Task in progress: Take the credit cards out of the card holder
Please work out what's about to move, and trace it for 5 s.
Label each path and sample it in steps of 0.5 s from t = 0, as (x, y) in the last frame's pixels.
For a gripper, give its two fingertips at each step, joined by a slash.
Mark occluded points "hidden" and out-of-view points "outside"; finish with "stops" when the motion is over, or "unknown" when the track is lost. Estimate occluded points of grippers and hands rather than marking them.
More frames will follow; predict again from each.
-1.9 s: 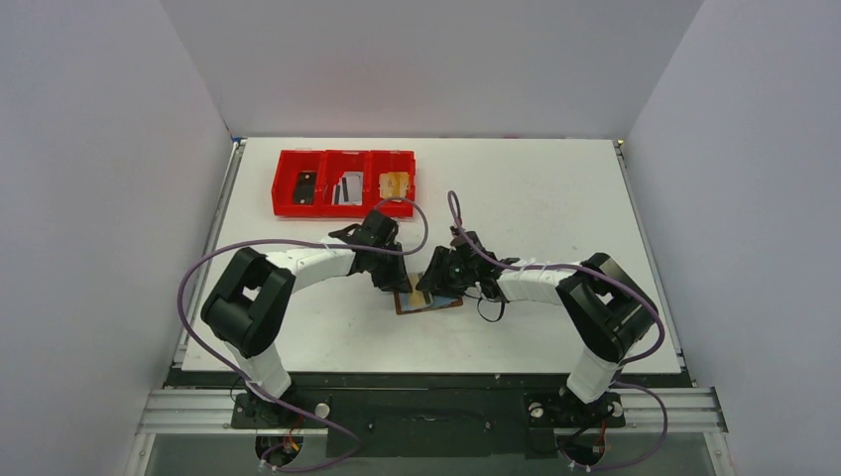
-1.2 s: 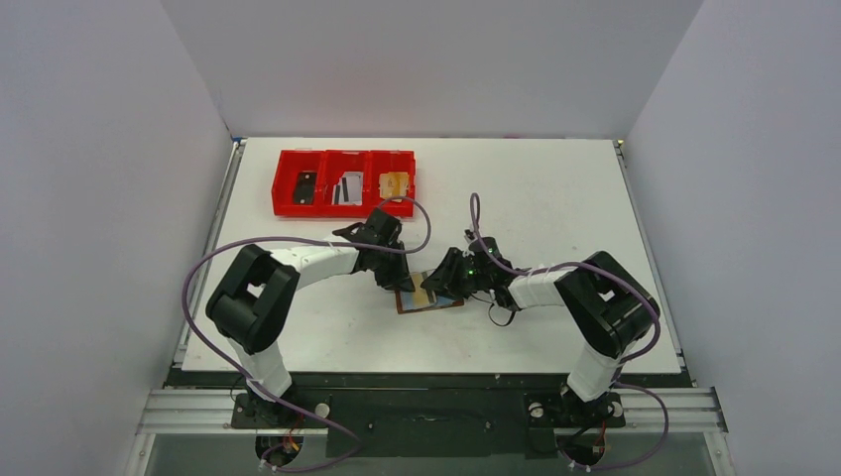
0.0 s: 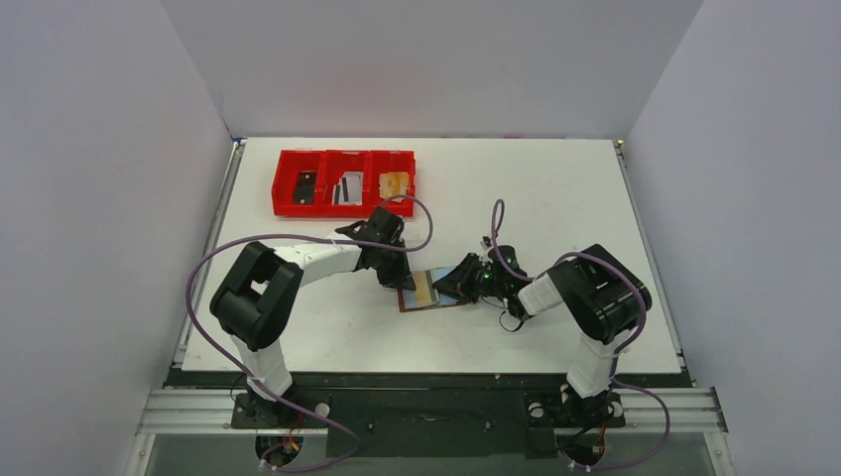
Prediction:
gold card with black stripe: (424, 288) (424, 288) (431, 286) (437, 286) (441, 285) (440, 276) (433, 259) (430, 251) stops
robot's left gripper: (413, 288)/(415, 287) (413, 288)/(415, 287) (410, 286)/(412, 285) (410, 285)/(412, 285) (409, 284)/(410, 284) (412, 268)/(424, 264) (414, 257)/(425, 251) (421, 253)/(430, 246) stops
robot's right gripper: (434, 284)/(437, 287) (435, 285)/(436, 286) (443, 285)/(445, 286) (449, 284)/(450, 285) (454, 283)/(455, 284) (450, 271)/(451, 272) (443, 254)/(444, 255) (439, 245)/(440, 247) stops

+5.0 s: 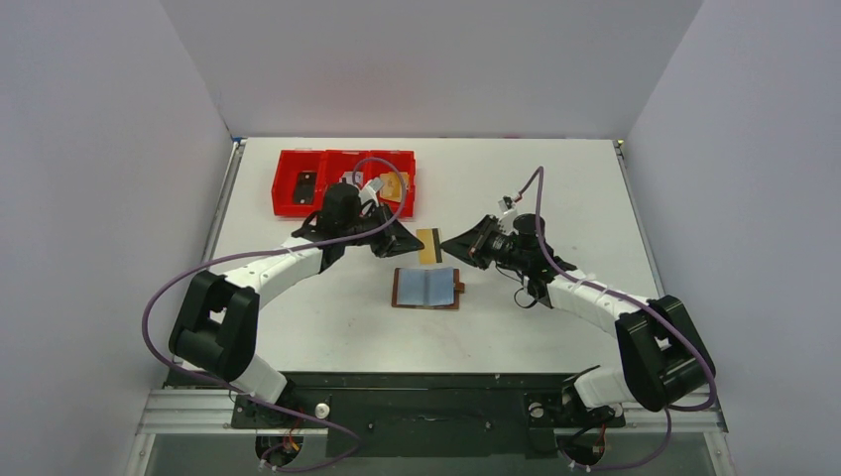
gold card with black stripe: (428, 246) (424, 238) (409, 212) (395, 196) stops
robot's left gripper: (423, 246)/(424, 245) (422, 247)/(423, 246) (404, 217)/(405, 216) (387, 192)/(389, 192) (384, 183)/(386, 183) (392, 182)/(393, 182) (388, 177)/(397, 174) (382, 181)/(392, 178) (368, 229)/(380, 227) (357, 256)/(369, 254) (361, 260)/(372, 258)
robot's right gripper: (440, 245)/(441, 246) (438, 244)/(452, 257) (457, 246)/(477, 259) (469, 247)/(491, 259) (475, 249)/(498, 261) (476, 251)/(499, 263) (477, 252)/(500, 264) (465, 262)/(491, 274) (431, 270)/(460, 276) (405, 278)/(434, 281) (405, 285)/(429, 287)

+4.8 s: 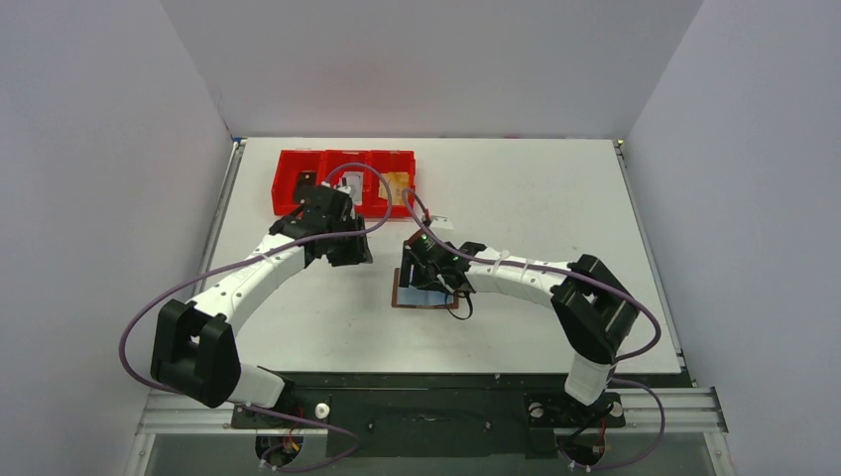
robot's left gripper: (359, 261)/(371, 259) (362, 259)/(374, 258) (362, 261)/(374, 259) (364, 265)/(376, 263) (376, 277)/(387, 274) (387, 283)/(395, 281) (391, 286)/(397, 285) (395, 286)/(399, 285) (396, 287)/(398, 286) (398, 285)/(400, 285) (412, 280)/(414, 280)
robot's right gripper: (403, 282)/(428, 284) (402, 287)/(426, 288) (403, 290)/(425, 290) (409, 289)/(419, 288) (416, 286)/(418, 286) (413, 286)/(415, 286) (412, 286)/(414, 286) (411, 286)/(413, 286) (406, 284)/(416, 285) (414, 277)/(429, 280) (428, 269)/(443, 272)

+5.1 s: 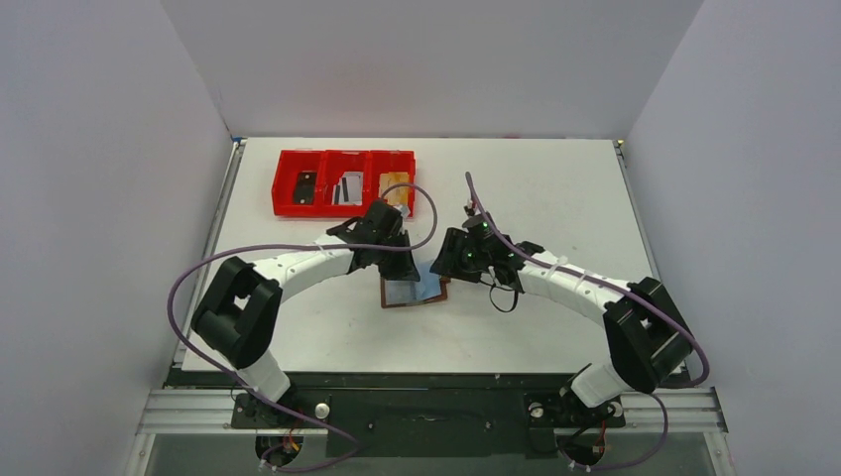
brown card holder with blue sleeves: (414, 285) (428, 283) stops
silver card: (399, 287) (413, 287) stops
robot's left gripper: (418, 278)/(420, 278) (433, 277)/(435, 277) (443, 271)/(446, 271) (438, 274)/(453, 273) (446, 271)/(464, 269) (439, 265)/(457, 262) (388, 270)/(406, 263) (386, 281)/(401, 276) (390, 283)/(401, 280) (394, 283)/(400, 281) (402, 284)/(405, 283)
robot's right gripper: (433, 269)/(448, 273) (446, 270)/(461, 274) (458, 267)/(473, 272) (463, 270)/(479, 274) (469, 265)/(485, 270) (468, 269)/(484, 274) (422, 278)/(439, 277) (420, 284)/(435, 284) (420, 281)/(434, 283) (415, 288)/(429, 293) (422, 282)/(434, 288)

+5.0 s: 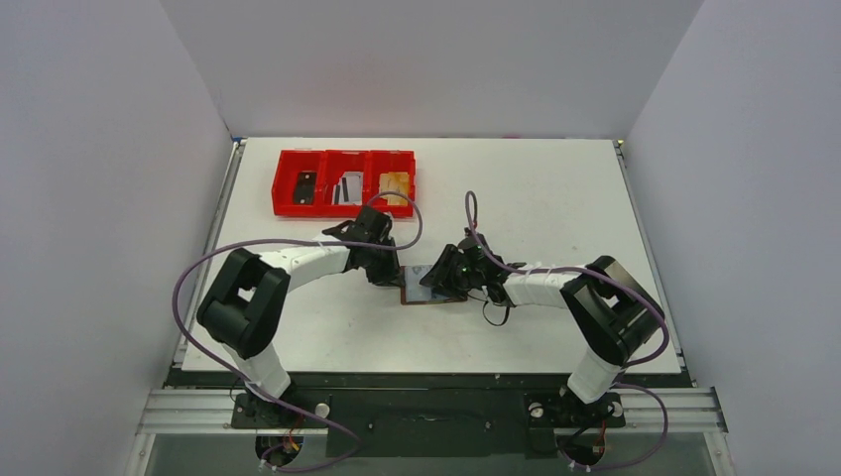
robot's right gripper: (422, 282)/(434, 288) (423, 282)/(434, 289) (427, 272)/(439, 279) (427, 274)/(436, 280) (431, 275)/(436, 278) (435, 276)/(438, 279) (436, 278)/(439, 280) (436, 282)/(440, 284) stops

